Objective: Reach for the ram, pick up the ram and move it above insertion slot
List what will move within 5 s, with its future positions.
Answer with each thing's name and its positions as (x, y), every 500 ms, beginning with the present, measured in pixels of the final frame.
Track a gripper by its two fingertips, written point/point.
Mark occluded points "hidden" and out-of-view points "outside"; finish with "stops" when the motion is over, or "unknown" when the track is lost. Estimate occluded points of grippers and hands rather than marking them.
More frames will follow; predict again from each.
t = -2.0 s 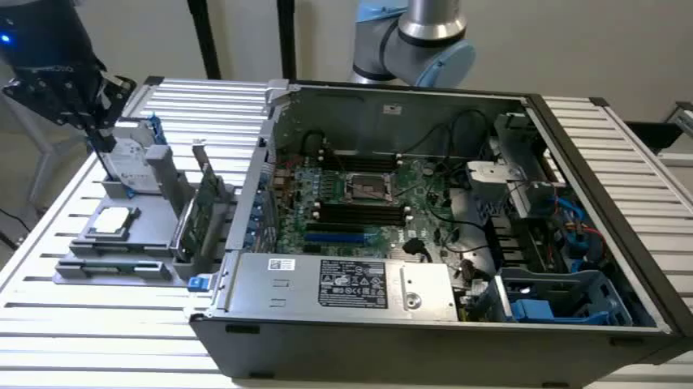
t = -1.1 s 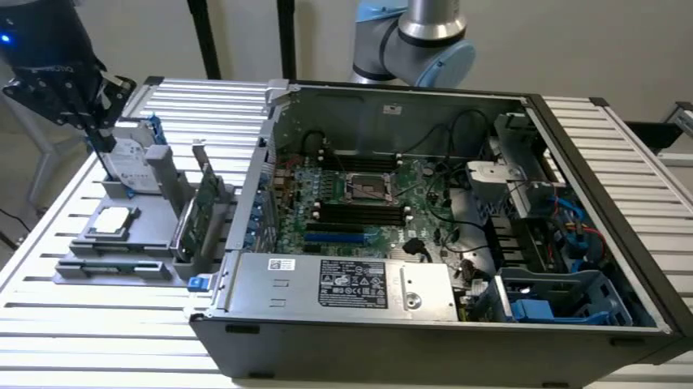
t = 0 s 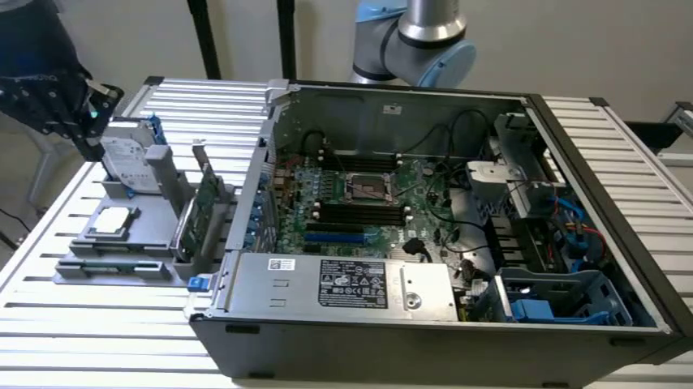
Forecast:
gripper: (102, 154)/(102, 154) (88, 167)/(87, 167) (73, 181)/(72, 181) (64, 188)/(64, 188) stops

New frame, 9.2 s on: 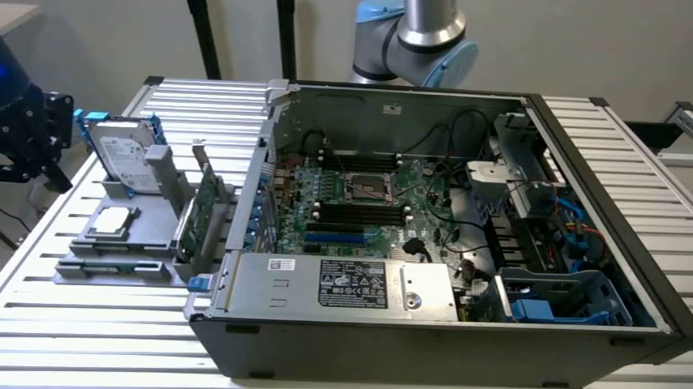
gripper: (64, 189)/(63, 190) (64, 190)/(63, 191) (64, 191)/(64, 192) (64, 193)/(64, 193) (64, 194)/(64, 194) (65, 194)/(65, 194) (69, 188)/(63, 201) (73, 185)/(62, 210) (78, 190)/(66, 216) (82, 197)/(69, 223) (85, 203)/(72, 230)

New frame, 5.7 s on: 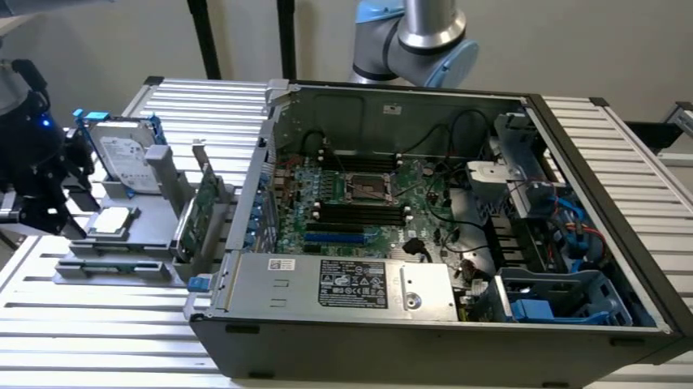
gripper: (91, 212)/(79, 238) (95, 218)/(83, 244) (99, 224)/(87, 250) (103, 230)/(91, 256) (107, 234)/(95, 261) (109, 239)/(98, 265) (112, 243)/(101, 269) (115, 247)/(104, 272) (117, 250)/(107, 276) (120, 254)/(110, 280) (121, 256)/(112, 281)

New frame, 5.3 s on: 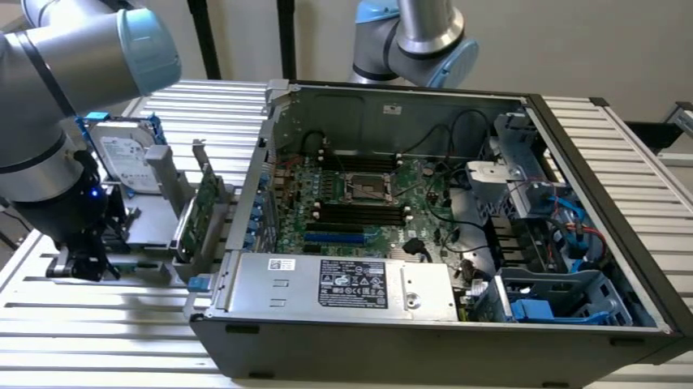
green RAM stick: (112, 268) (112, 268) (112, 268) (112, 268) (112, 268) (112, 268) (111, 267) (109, 265) (106, 261) (100, 254) (96, 246)
gripper: (122, 256)/(112, 282) (123, 258)/(113, 283) (122, 263)/(116, 279) (121, 266)/(117, 277) (119, 270)/(118, 272) (119, 270)/(118, 272) (119, 270)/(118, 272) (118, 269)/(117, 271) (116, 266)/(115, 268) (112, 261)/(111, 263) (106, 252)/(106, 254)

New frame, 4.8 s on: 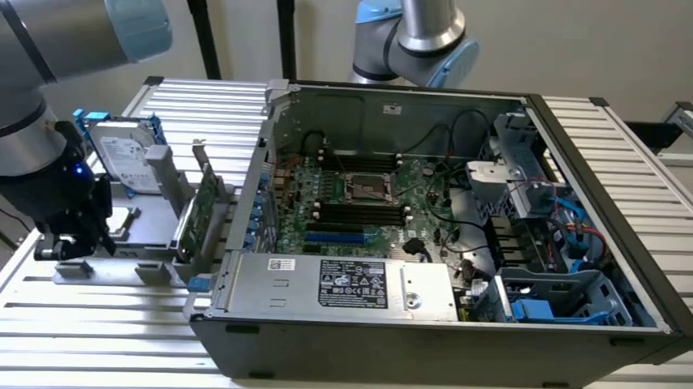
green RAM stick: (96, 250) (95, 239) (93, 229) (92, 219) (94, 209) (103, 196) (112, 184) (122, 172) (141, 163) (161, 157) (178, 153)
gripper: (109, 256)/(108, 258) (103, 246)/(102, 248) (100, 235)/(99, 237) (100, 223)/(99, 226) (107, 211)/(106, 213) (117, 199)/(116, 201) (130, 186)/(129, 188) (144, 173)/(143, 175) (163, 162)/(162, 165) (185, 156)/(184, 158) (208, 153)/(207, 155)

